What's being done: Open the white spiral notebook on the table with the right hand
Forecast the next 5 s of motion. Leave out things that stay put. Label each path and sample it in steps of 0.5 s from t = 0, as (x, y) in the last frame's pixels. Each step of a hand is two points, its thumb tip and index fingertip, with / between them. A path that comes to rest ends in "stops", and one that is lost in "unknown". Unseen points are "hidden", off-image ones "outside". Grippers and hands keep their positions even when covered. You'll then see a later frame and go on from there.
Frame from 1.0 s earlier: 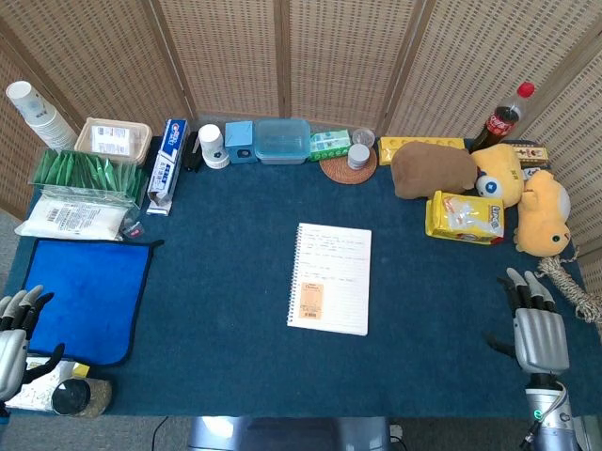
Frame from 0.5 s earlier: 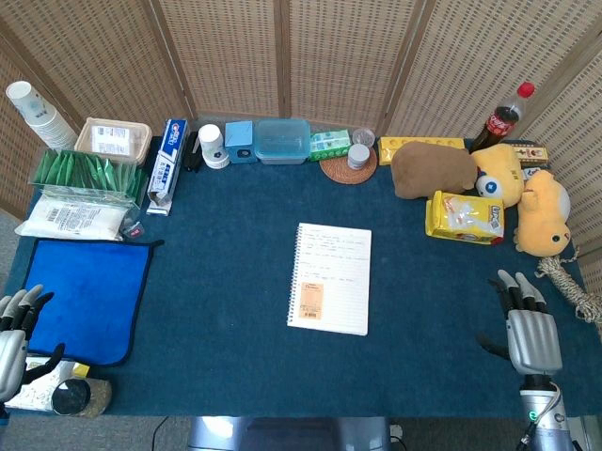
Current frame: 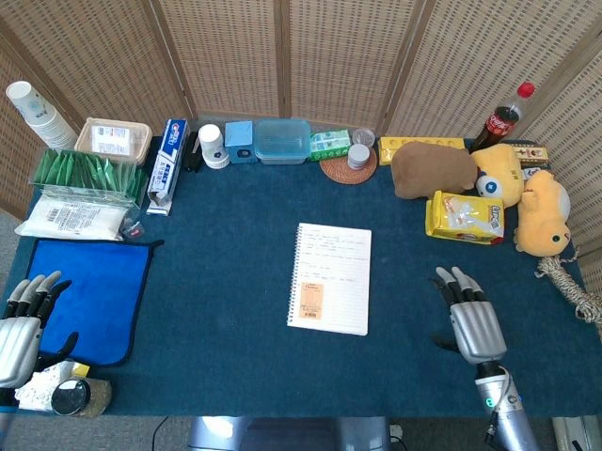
white spiral notebook: (330, 278) (330, 278) (330, 278) (330, 278) (329, 278) (325, 275) (319, 269) (313, 261) (311, 258) (307, 256) (291, 248)
left robot hand: (75, 334)/(71, 281) (87, 322)/(84, 270) (80, 323)/(76, 270) (75, 324)/(70, 272) (70, 326)/(63, 273) (68, 326)/(61, 273) (66, 327)/(58, 274) (62, 330)/(52, 277) (56, 334)/(46, 281) (51, 339)/(39, 287) (40, 345)/(25, 293)
right robot hand: (433, 337)/(431, 278) (392, 335)/(379, 281) (383, 337)/(366, 282) (379, 339)/(360, 284) (368, 334)/(349, 281) (358, 331)/(341, 278) (344, 320)/(330, 264) (328, 297)/(316, 237) (302, 266)/(291, 204) (267, 255)/(253, 193) (257, 254)/(237, 195)

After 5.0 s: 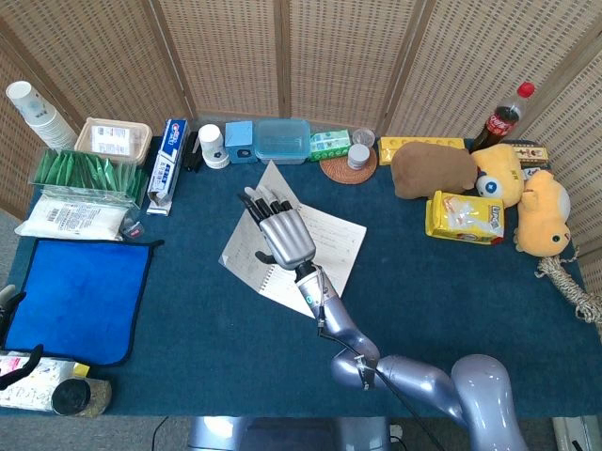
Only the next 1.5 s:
left robot hand: (40, 345)/(25, 293) (47, 344)/(35, 291) stops
right robot hand: (257, 254)/(237, 195) (274, 251)/(256, 192) (346, 267)/(332, 209) (412, 287)/(409, 231)

